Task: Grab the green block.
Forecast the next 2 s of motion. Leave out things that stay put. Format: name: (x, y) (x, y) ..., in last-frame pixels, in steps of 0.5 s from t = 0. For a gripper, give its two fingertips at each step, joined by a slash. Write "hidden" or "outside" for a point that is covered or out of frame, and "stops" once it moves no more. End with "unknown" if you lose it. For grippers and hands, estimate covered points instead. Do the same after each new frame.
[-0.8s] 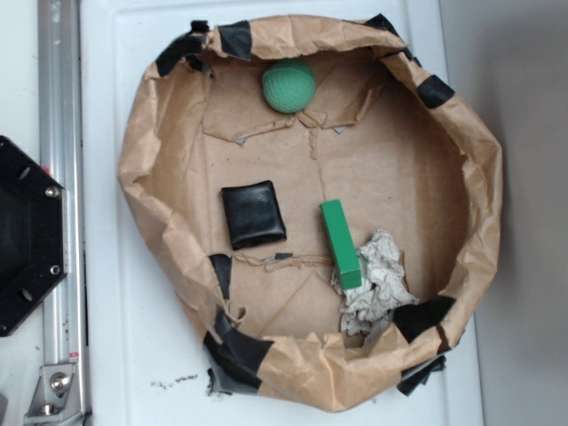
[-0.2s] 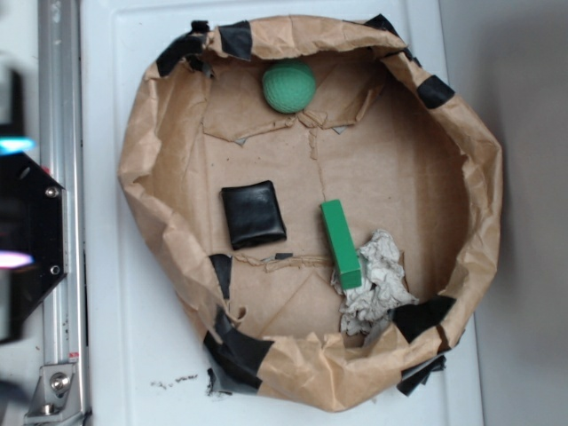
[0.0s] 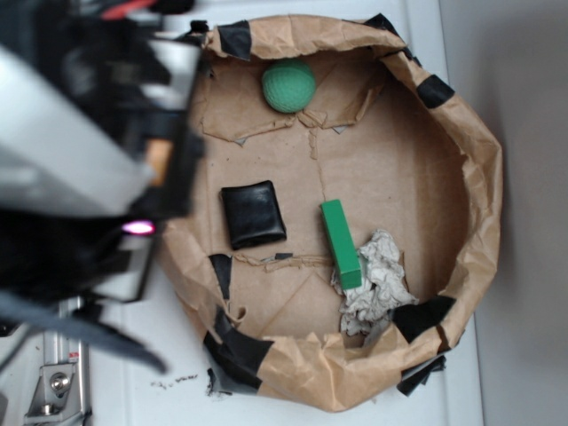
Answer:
black robot gripper: (177, 75)/(130, 268) (254, 189)/(297, 243) (295, 257)/(392, 228) (300, 254)/(380, 230) (321, 248)/(365, 233)

